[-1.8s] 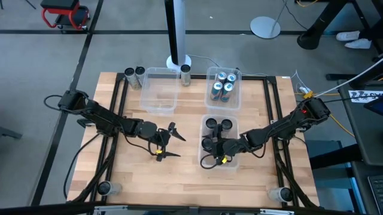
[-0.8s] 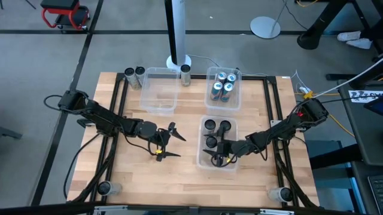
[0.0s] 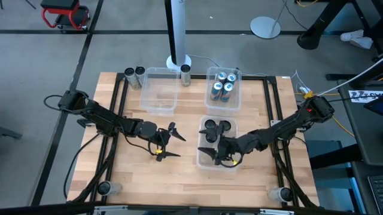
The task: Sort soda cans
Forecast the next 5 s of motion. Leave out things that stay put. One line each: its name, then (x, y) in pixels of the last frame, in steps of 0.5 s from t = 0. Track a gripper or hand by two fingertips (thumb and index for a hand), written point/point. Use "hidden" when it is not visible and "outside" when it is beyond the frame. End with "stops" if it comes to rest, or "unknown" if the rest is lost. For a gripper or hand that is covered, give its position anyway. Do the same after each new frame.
robot's left gripper: (186, 142)/(181, 156) (177, 129)/(175, 143) (153, 87)/(158, 100) (147, 96)/(151, 109) (135, 127)/(139, 140) (121, 158)/(128, 171) (106, 177)/(115, 188) (102, 180)/(110, 192) (100, 184)/(107, 197) (104, 185)/(108, 197) (111, 181)/(114, 192)
robot's right gripper: (198, 148)/(199, 133) (198, 138)/(199, 127) (195, 124)/(196, 114) (192, 131)/(191, 123) (193, 132)/(191, 124) (192, 135)/(190, 128) (191, 137)/(190, 130) (191, 141)/(190, 133) (192, 142)/(190, 134) (195, 153)/(194, 145) (197, 157)/(197, 150)

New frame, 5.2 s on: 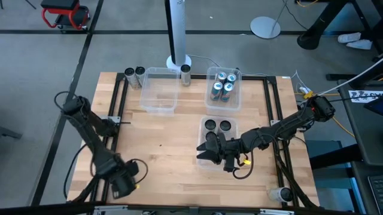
robot's left gripper: (118, 174)/(120, 185) (139, 152)/(137, 162) (146, 140)/(141, 149) (143, 137)/(145, 147) (145, 133)/(151, 142) (145, 131)/(152, 141) (141, 127)/(142, 139) (148, 124)/(147, 137) (153, 124)/(151, 137) stops

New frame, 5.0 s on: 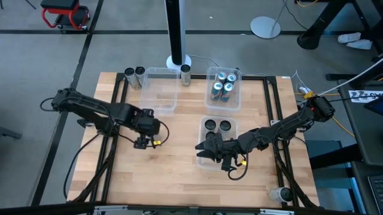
silver can with dark top: (154, 139) (154, 138) hidden hidden (162, 78) (166, 82) (170, 84) (173, 82) stops
robot's left gripper: (154, 126)/(151, 139) (153, 129)/(152, 138) (156, 110)/(157, 122) (153, 83)/(156, 94) (154, 67)/(159, 77) (162, 72)/(166, 80) (168, 71)/(171, 79) (169, 73)/(173, 80) (169, 72)/(174, 81) (164, 67)/(170, 78) (147, 59)/(155, 70)

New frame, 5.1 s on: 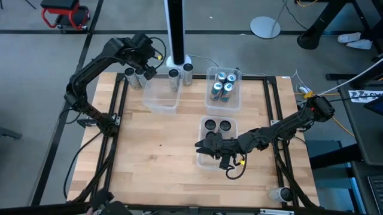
human hand: (98, 213)/(91, 208) (87, 214)/(82, 209) (87, 211)/(81, 202) (88, 206)/(81, 197) (89, 201)/(82, 193) (91, 199)/(87, 192) (92, 201)/(88, 194) (92, 202)/(88, 196) (91, 201)/(86, 195) stops
robot's left gripper: (143, 60)/(152, 71) (132, 64)/(141, 75) (128, 66)/(135, 78) (127, 65)/(134, 77) (127, 66)/(134, 78) (129, 67)/(134, 78) (129, 69)/(133, 78) (129, 70)/(133, 79) (130, 70)/(134, 79) (128, 68)/(133, 79) (122, 66)/(128, 77)

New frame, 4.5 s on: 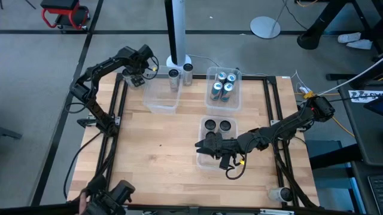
human hand: (90, 200)/(83, 192) (91, 200)/(85, 193) (92, 201)/(87, 193) (93, 200)/(87, 194) (90, 202)/(83, 194) (88, 201)/(80, 194) (89, 201)/(81, 194) (90, 200)/(84, 193) (92, 199)/(86, 192) (89, 209)/(84, 204) (87, 214)/(82, 211)
robot's left gripper: (128, 68)/(133, 79) (122, 66)/(128, 77) (123, 66)/(129, 77) (130, 68)/(135, 80) (127, 65)/(133, 76) (124, 65)/(131, 76) (123, 67)/(130, 77) (124, 67)/(131, 78) (127, 68)/(133, 79) (127, 70)/(131, 79) (124, 75)/(128, 85)

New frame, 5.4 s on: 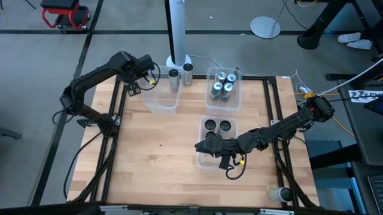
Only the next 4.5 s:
silver can with dark top: (187, 75) (187, 75) (187, 75) (189, 74) (195, 74) (203, 84) stops
human hand: outside outside outside outside outside outside (123, 214)/(116, 208) (131, 211)/(126, 202) (132, 209)/(124, 201) (124, 211)/(116, 204)
robot's left gripper: (127, 74)/(130, 84) (128, 68)/(131, 79) (134, 61)/(138, 72) (151, 66)/(154, 77) (152, 68)/(154, 78) (152, 68)/(154, 78) (154, 71)/(155, 81) (158, 75)/(159, 85) (161, 71)/(162, 82) (157, 63)/(158, 75)

